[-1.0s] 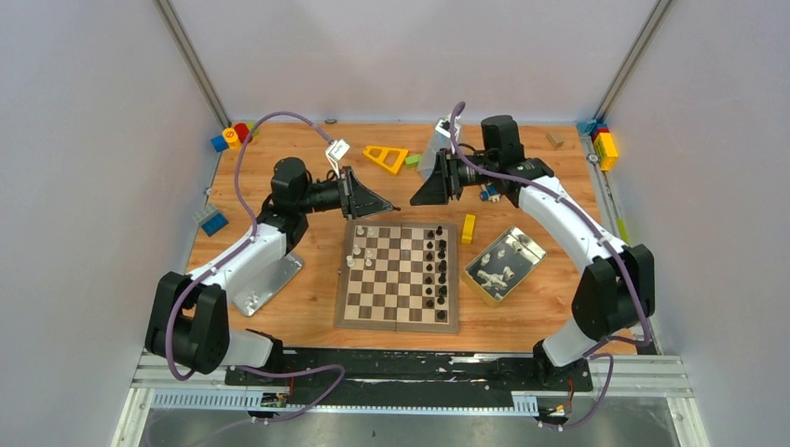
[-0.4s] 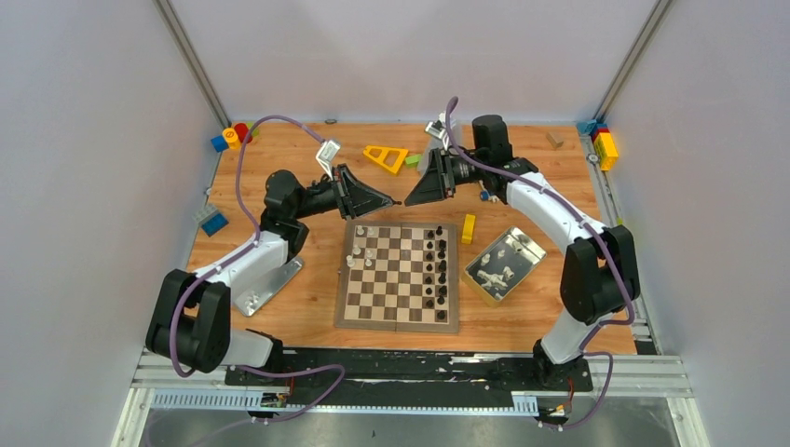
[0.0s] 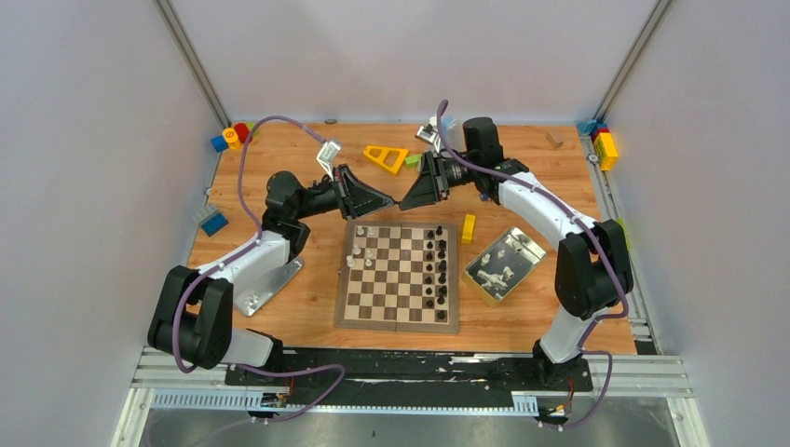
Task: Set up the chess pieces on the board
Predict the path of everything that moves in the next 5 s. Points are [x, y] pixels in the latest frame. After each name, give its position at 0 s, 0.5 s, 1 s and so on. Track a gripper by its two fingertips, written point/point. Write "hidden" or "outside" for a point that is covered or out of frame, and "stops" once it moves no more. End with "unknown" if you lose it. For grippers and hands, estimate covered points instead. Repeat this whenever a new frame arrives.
black chess pawn: [397, 204] [398, 205] [399, 206] [399, 207] [403, 210] [415, 220] hidden hidden hidden hidden hidden
robot's left gripper: [392, 199]/[393, 200] [395, 203]/[395, 204] [395, 202]/[395, 204] [395, 203]/[395, 205] [391, 207]/[395, 215] [364, 194]/[379, 214] [309, 173]/[338, 188] [303, 182]/[333, 196] stops
robot's right gripper: [400, 206]/[400, 206] [400, 204]/[400, 204] [399, 204]/[399, 204] [398, 205]/[398, 205] [400, 206]/[400, 206] [419, 228]/[420, 227] [425, 297]/[425, 295] [429, 311]/[429, 310] stops

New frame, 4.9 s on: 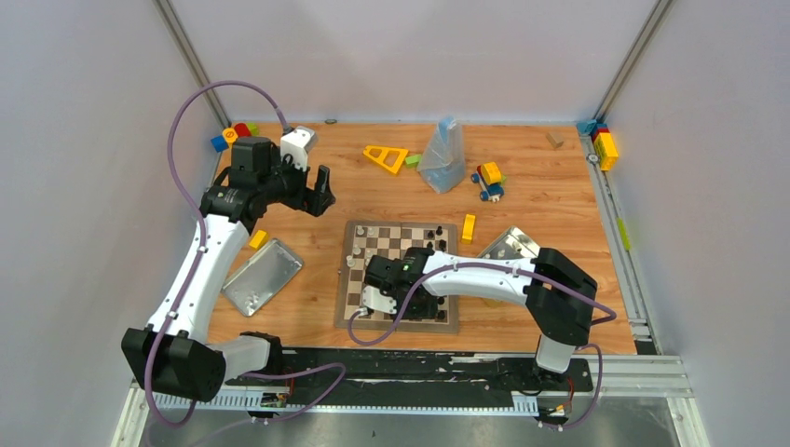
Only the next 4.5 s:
robot's left gripper: [304, 185]/[334, 198] [303, 185]/[333, 198] [303, 186]/[333, 200] [303, 186]/[333, 200] [303, 186]/[333, 200] [304, 186]/[334, 200] [300, 185]/[330, 198] [280, 175]/[315, 188] [261, 172]/[299, 181] [250, 176]/[291, 186]
robot's right gripper: [431, 316]/[431, 313] [431, 317]/[431, 314] [430, 317]/[429, 313] [428, 316]/[427, 313] [427, 316]/[427, 312] [427, 318]/[427, 311] [415, 289]/[417, 270] [466, 190]/[495, 167] [510, 169]/[546, 164] [520, 187]/[558, 184]

